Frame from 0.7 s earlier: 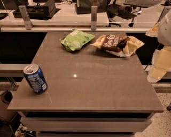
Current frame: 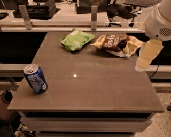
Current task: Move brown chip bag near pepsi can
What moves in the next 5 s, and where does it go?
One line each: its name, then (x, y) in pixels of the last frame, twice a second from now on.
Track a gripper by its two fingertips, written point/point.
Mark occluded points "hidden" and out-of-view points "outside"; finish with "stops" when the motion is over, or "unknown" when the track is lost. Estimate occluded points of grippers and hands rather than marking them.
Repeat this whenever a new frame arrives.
brown chip bag: (118, 45) (118, 45) (118, 45) (118, 45) (118, 45) (118, 46) (119, 46) (120, 45) (121, 45) (121, 45) (122, 44)
robot gripper: (139, 70)/(139, 28) (126, 62)/(131, 27) (114, 56)/(122, 26) (105, 54)/(113, 28) (101, 55)/(109, 31) (100, 58)/(107, 35) (102, 56)/(108, 38) (104, 53)/(107, 41) (105, 50)/(107, 43) (106, 48)/(108, 44) (108, 46)/(109, 42)

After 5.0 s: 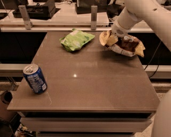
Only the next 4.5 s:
brown chip bag: (122, 44) (127, 43) (128, 46) (127, 51) (125, 56) (107, 60) (100, 61) (96, 68) (86, 91) (79, 106)
robot gripper: (108, 46)/(109, 42) (110, 45)/(112, 41) (110, 49)/(111, 44) (107, 55)/(108, 49) (104, 61)/(106, 54) (93, 68)/(94, 59) (88, 70)/(88, 56) (88, 73)/(85, 49) (89, 82)/(81, 38) (89, 87)/(79, 31)

